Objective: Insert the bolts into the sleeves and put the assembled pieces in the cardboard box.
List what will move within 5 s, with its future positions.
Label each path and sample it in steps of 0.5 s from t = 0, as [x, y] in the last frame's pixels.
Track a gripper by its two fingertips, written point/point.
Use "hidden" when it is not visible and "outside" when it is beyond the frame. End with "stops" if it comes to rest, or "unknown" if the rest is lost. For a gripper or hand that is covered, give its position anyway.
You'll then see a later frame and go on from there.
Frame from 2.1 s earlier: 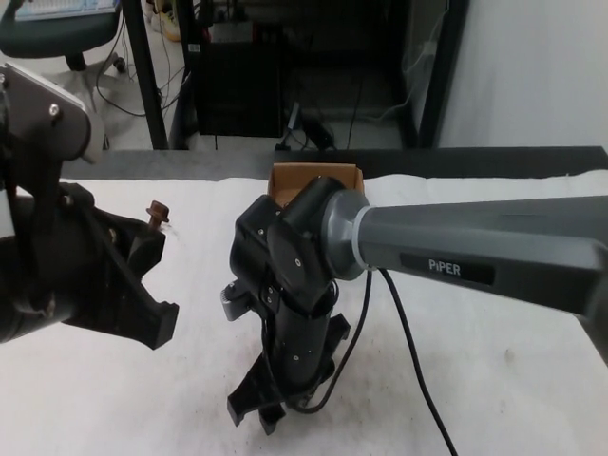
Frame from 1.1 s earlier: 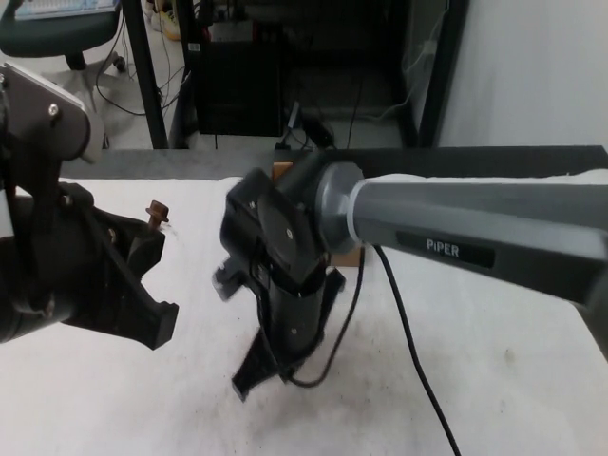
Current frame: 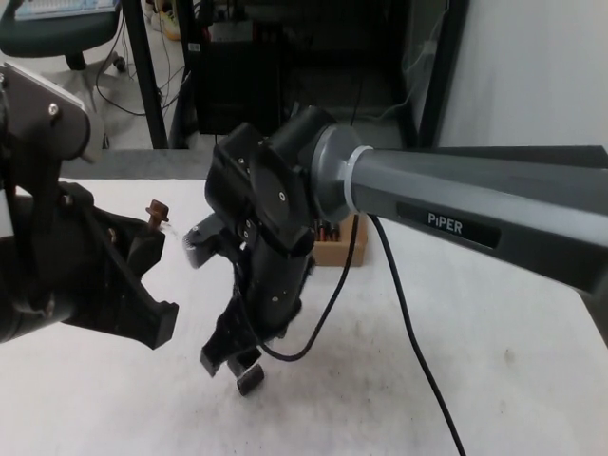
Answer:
rusty bolt: [145, 251] [143, 249] [139, 248] [139, 248] [139, 248] [137, 247] [170, 162] [241, 163] [251, 76] [227, 5] hidden
black sleeve: [250, 381] [250, 381] hidden hidden hidden [228, 340] hidden hidden hidden [231, 46] [227, 40]
left gripper: [161, 239]/[145, 228] [159, 238]/[143, 227] [155, 236]/[140, 224] [155, 236]/[140, 224] [155, 236]/[140, 224] [153, 235]/[138, 223] [183, 153]/[175, 136] [254, 160]/[248, 143] [260, 72]/[249, 63] [231, 2]/[215, 0] [220, 0]/[204, 0]
right gripper: [239, 371]/[277, 334] [256, 397]/[252, 372] [265, 421]/[246, 404] [268, 411]/[252, 398] [257, 390]/[248, 373] [235, 355]/[227, 339] [259, 99]/[254, 83] outside outside [233, 60]/[231, 40] [229, 54]/[227, 34]

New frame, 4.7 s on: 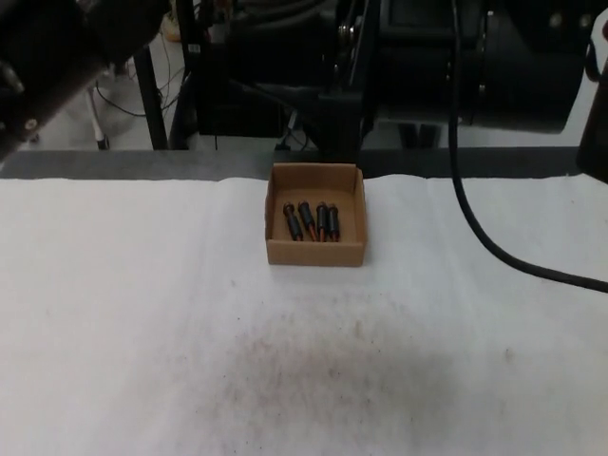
rusty bolt: [221, 0] hidden hidden [213, 0] [212, 0] [213, 0] [218, 0] [220, 9] [227, 29] [249, 43] [278, 71]
black sleeve: [231, 46] [225, 37] [220, 44] [215, 51] [215, 51] [215, 51] [218, 51] [219, 46] [226, 36] [247, 39] [275, 58]
right gripper: [233, 60]/[231, 40] [226, 50]/[225, 30] [219, 58]/[218, 38] [211, 66]/[211, 46] [211, 66]/[211, 46] [212, 65]/[212, 44] [214, 65]/[214, 44] [214, 59]/[214, 39] [219, 46]/[220, 27] [241, 46]/[243, 29] [269, 63]/[274, 48]

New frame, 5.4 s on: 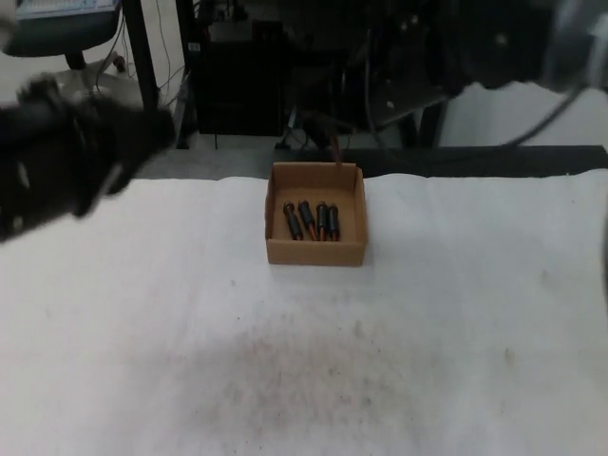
rusty bolt: [327, 133] [328, 185] [347, 187] [340, 195] [339, 196] stops
black sleeve: [322, 123] [326, 180] [345, 180] [339, 196] [336, 197] stops
left gripper: [172, 132]/[162, 117] [163, 231]/[123, 202] [163, 229]/[122, 200] [163, 224]/[118, 195] [126, 232]/[92, 194] [80, 289]/[65, 262] [72, 337]/[65, 321] [82, 360]/[76, 345] [83, 365]/[77, 349] [83, 375]/[76, 360] [80, 381]/[73, 366]
right gripper: [315, 127]/[325, 117] [321, 183]/[333, 176] [340, 185]/[351, 177] [335, 191]/[357, 180] [382, 142]/[404, 131] [494, 240]/[506, 225] [549, 343]/[556, 325] [552, 370]/[560, 351] [552, 380]/[560, 362] [554, 399]/[562, 382] [557, 406]/[564, 389]

